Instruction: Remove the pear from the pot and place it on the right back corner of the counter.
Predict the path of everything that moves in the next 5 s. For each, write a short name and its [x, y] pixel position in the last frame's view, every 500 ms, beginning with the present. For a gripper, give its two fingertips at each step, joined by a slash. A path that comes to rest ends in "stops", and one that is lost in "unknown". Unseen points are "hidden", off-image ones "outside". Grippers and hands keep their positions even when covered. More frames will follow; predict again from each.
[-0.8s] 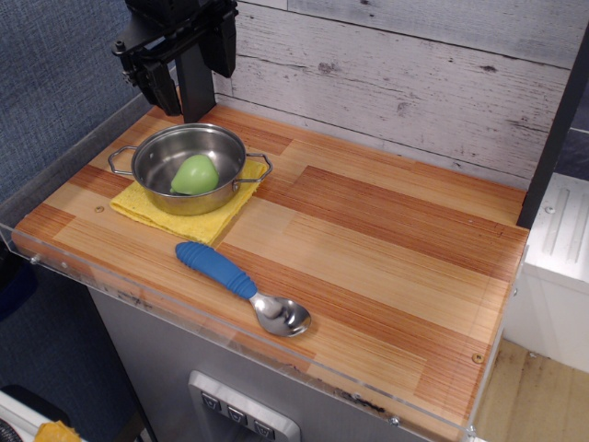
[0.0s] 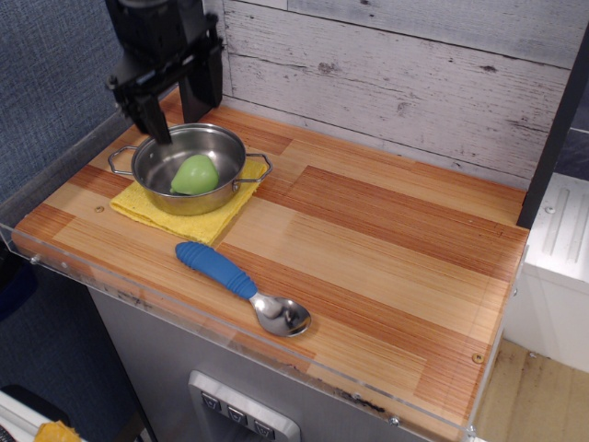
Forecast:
green pear: [195, 175] [195, 175] [195, 175] [196, 175] [194, 166] [181, 118] [251, 89] [343, 82] [400, 130] [412, 171] [418, 188]
black robot gripper: [164, 142]/[213, 105] [163, 173]/[210, 136] [171, 188]/[215, 153] [180, 198]/[221, 173] [184, 193]/[222, 167] [172, 150]/[211, 119] [238, 125]/[281, 92] [326, 119]/[374, 87] [381, 161]/[431, 138] [393, 198]/[442, 180] [400, 208]/[450, 191]

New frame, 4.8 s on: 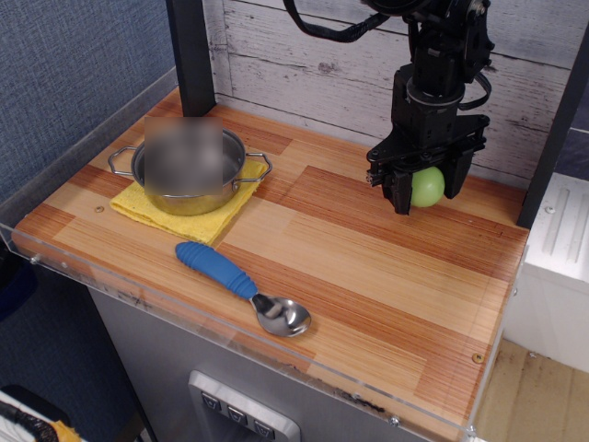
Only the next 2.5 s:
green pear: [421, 187] [415, 191] [409, 194] [404, 197] stops
black robot gripper: [402, 213]/[450, 197] [397, 202]/[451, 182] [392, 190]/[451, 167] [384, 172]/[448, 144] [360, 128]/[428, 93] [359, 125]/[429, 89]

